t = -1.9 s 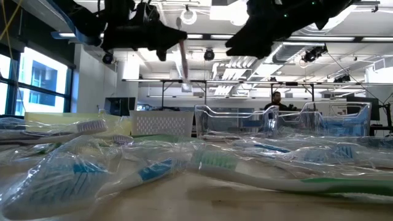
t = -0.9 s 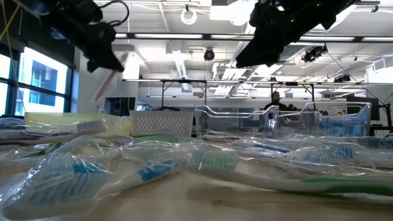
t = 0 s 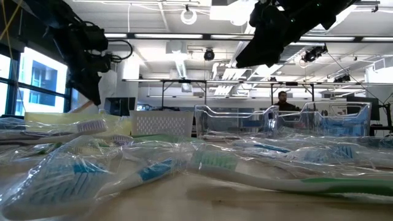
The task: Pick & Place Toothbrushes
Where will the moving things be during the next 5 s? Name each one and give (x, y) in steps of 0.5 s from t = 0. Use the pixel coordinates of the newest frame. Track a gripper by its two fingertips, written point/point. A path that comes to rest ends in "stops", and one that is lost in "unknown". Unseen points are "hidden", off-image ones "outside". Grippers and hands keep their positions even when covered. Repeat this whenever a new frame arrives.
robot's left gripper: (97, 104)/(98, 104) (98, 118)/(98, 118) (98, 119)/(101, 118) (105, 116)/(108, 116) (106, 116)/(109, 115) (125, 89)/(126, 90) (134, 43)/(131, 42) (137, 35)/(131, 35) (137, 37)/(132, 38) (133, 46)/(126, 46) (133, 45)/(126, 46)
robot's right gripper: (237, 61)/(237, 66) (237, 61)/(237, 66) (237, 61)/(237, 66) (237, 61)/(237, 66) (237, 63)/(238, 67) (236, 62)/(238, 67) (235, 60)/(236, 66) (235, 58)/(236, 64) (236, 51)/(238, 59) (246, 28)/(249, 38) (279, 54)/(285, 65)

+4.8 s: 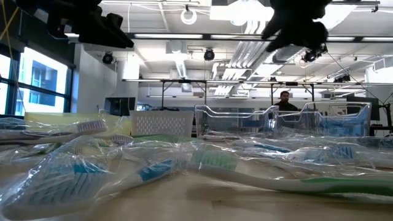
green wrapped toothbrush: (349, 143) (349, 143) (349, 143) (349, 143) (349, 143) (349, 143) (349, 143) (349, 143) (336, 112) (317, 75) (294, 67)
robot's left gripper: (133, 46)/(126, 46) (137, 39)/(131, 40) stops
robot's right gripper: (266, 41)/(270, 51) (290, 86)/(298, 95) (306, 135)/(315, 139) (301, 136)/(311, 140) (295, 135)/(305, 139) (290, 134)/(300, 138) (297, 138)/(307, 141) (305, 154)/(308, 155) (297, 137)/(298, 138) (263, 64)/(264, 64) (271, 58)/(272, 58)

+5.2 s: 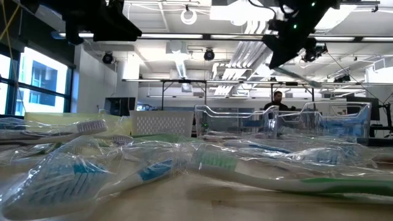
green wrapped toothbrush: (296, 76) (301, 105) (306, 123) (310, 131) stops
robot's left gripper: (141, 35)/(137, 39) (147, 16)/(144, 22) (147, 16)/(144, 21) (147, 16)/(144, 21) (147, 15)/(144, 20) (147, 16)/(144, 19) (146, 16)/(144, 12) (146, 16)/(144, 12) (146, 13)/(143, 9) (145, 14)/(139, 9) (143, 8)/(138, 5)
robot's right gripper: (270, 69)/(271, 69) (281, 102)/(282, 102) (287, 121)/(288, 121) (285, 115)/(290, 113) (264, 74)/(264, 74) (238, 56)/(238, 56) (231, 48)/(231, 48) (232, 48)/(232, 48) (233, 51)/(233, 51) (232, 51)/(232, 51) (242, 61)/(242, 61)

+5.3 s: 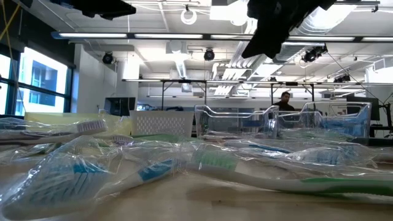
pink wrapped toothbrush: (344, 156) (344, 156) (344, 156) (344, 156) (344, 156) (344, 154) (325, 125) (281, 80) (239, 61) (213, 45) (208, 43)
robot's left gripper: (136, 11)/(132, 9) (137, 15)/(133, 13) (137, 16)/(133, 14) (138, 17)/(133, 16) (138, 17)/(133, 16) (139, 13)/(134, 12) outside outside (160, 22)/(157, 20) (167, 39)/(168, 38) (181, 39)/(180, 37)
robot's right gripper: (244, 57)/(244, 57) (280, 67)/(280, 67) (326, 68)/(325, 80) (377, 139)/(368, 141) (371, 169)/(364, 163) (367, 167)/(367, 166) (352, 126)/(352, 126) (304, 87)/(303, 87) (257, 77)/(257, 78) (220, 61)/(220, 61) (210, 65)/(210, 65)

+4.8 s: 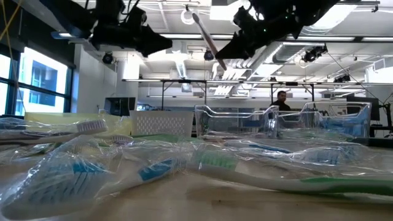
pink wrapped toothbrush: (209, 42) (205, 44) (200, 46) (195, 48) (196, 48) (196, 48) (196, 48) (191, 54) (162, 56) (134, 64) (115, 78)
robot's left gripper: (173, 45)/(172, 42) (186, 44)/(186, 41) (190, 39)/(190, 36) (190, 42)/(190, 39) (193, 38)/(193, 35) (194, 38)/(195, 36) (194, 38)/(194, 38) (189, 42)/(189, 42) (161, 40)/(161, 39) (136, 51)/(136, 51) (120, 56)/(120, 56)
robot's right gripper: (215, 57)/(215, 57) (201, 63)/(201, 63) (200, 63)/(201, 63) (201, 64)/(201, 64) (201, 64)/(202, 64) (202, 65)/(202, 65) (201, 65)/(202, 65) (219, 55)/(223, 56) (247, 74)/(248, 74) (246, 68)/(246, 68) (247, 68)/(247, 68)

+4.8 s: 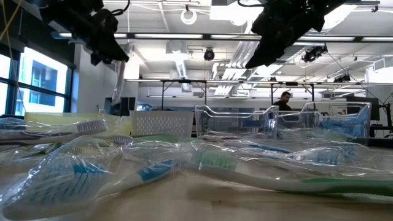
pink wrapped toothbrush: (121, 74) (105, 84) (96, 96) (94, 107) (92, 112) hidden hidden hidden hidden hidden hidden
robot's left gripper: (128, 60)/(128, 60) (108, 63)/(108, 63) (105, 89)/(105, 88) (102, 103)/(102, 103) (96, 110)/(99, 107) (96, 111)/(101, 106) (96, 111)/(101, 106) (103, 109)/(107, 105) (125, 92)/(126, 91) (140, 61)/(134, 57) (147, 29)/(137, 27)
robot's right gripper: (246, 67)/(246, 67) (247, 68)/(247, 68) (250, 70)/(250, 70) (251, 71)/(251, 71) (251, 71)/(251, 71) (253, 73)/(253, 73) (253, 73)/(253, 73) (252, 72)/(252, 72) (246, 68)/(246, 68) (245, 66)/(245, 66) (245, 64)/(245, 64)

